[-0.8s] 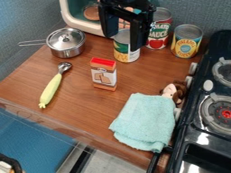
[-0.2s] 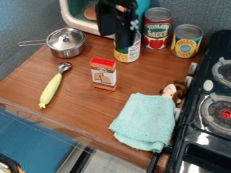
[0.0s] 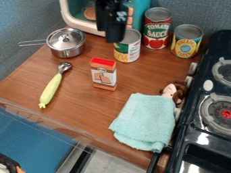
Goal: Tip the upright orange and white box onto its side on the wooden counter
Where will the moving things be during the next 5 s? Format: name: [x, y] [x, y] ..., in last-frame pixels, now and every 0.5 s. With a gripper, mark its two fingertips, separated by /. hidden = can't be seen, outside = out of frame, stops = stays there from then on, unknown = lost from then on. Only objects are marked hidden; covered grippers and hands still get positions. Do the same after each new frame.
orange and white box: [104, 74] [104, 74] [104, 74] [104, 74] [104, 74] [104, 74] [104, 74] [103, 75] [103, 76] [106, 75] [116, 67]
black robot gripper: [114, 42]/[106, 31] [96, 53]/[102, 41] [92, 68]/[102, 54] [93, 65]/[102, 51] [95, 67]/[103, 53] [96, 72]/[105, 57] [96, 76]/[105, 60] [96, 79]/[104, 64] [97, 80]/[103, 67] [103, 74]/[106, 68] [114, 67]/[119, 60]

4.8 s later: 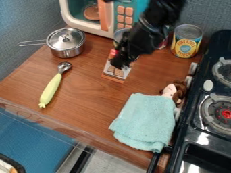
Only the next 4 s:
orange and white box: [118, 66] [113, 67] [107, 69] [103, 71] [101, 73] [100, 75] stops
black robot gripper: [115, 66]/[120, 60] [112, 68]/[117, 60] [109, 69]/[113, 61] [107, 72]/[111, 63] [107, 76]/[110, 67] [107, 81]/[111, 70] [110, 86]/[115, 70] [129, 80]/[131, 63] [139, 64]/[137, 49]

